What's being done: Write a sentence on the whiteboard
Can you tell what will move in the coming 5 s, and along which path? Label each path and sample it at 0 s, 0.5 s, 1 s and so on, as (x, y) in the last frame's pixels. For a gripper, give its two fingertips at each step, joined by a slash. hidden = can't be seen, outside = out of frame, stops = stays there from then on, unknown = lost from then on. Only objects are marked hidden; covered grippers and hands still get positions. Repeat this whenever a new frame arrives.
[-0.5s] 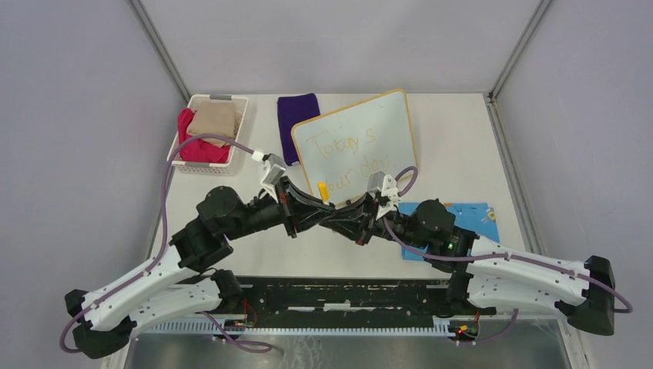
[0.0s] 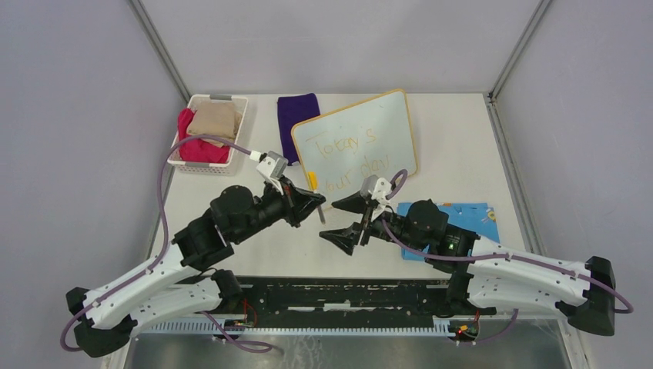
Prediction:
orange-capped marker: (317, 198) (301, 199) (285, 199) (274, 200) (277, 200) stops
robot's left gripper: (323, 196)/(323, 196) (298, 192)/(298, 192) (277, 195)/(277, 195) (274, 197)/(274, 197) (279, 200)/(279, 200) (277, 200)/(280, 199) (276, 199)/(283, 197) (274, 196)/(283, 193) (262, 176)/(285, 170) stops
robot's right gripper: (320, 231)/(332, 203) (338, 218)/(357, 196) (351, 209)/(376, 193) (364, 211)/(388, 196) (365, 211)/(388, 197) (363, 212)/(386, 199) (365, 211)/(389, 197) (367, 210)/(396, 197) (365, 216)/(389, 202) (353, 221)/(367, 210) (341, 209)/(351, 203)

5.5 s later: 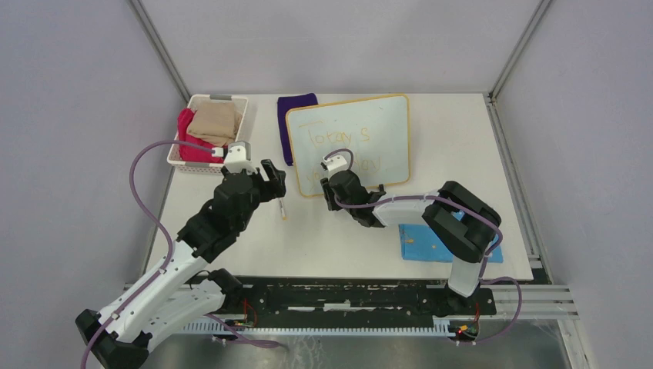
robot's left gripper: (258, 175)/(282, 171) (256, 175)/(281, 171) (268, 178)/(294, 177) (271, 175)/(297, 175) (245, 128)/(278, 119) (257, 110)/(292, 102) (258, 128)/(292, 121) (264, 132)/(299, 129) (269, 134)/(304, 133) (272, 136)/(307, 136) (273, 136)/(308, 136)
robot's right gripper: (327, 195)/(335, 191) (326, 196)/(344, 188) (358, 185)/(383, 176) (390, 192)/(420, 188) (400, 114)/(438, 112) (389, 146)/(428, 142) (423, 159)/(462, 160) (399, 140)/(436, 141) (406, 147)/(441, 151) stops

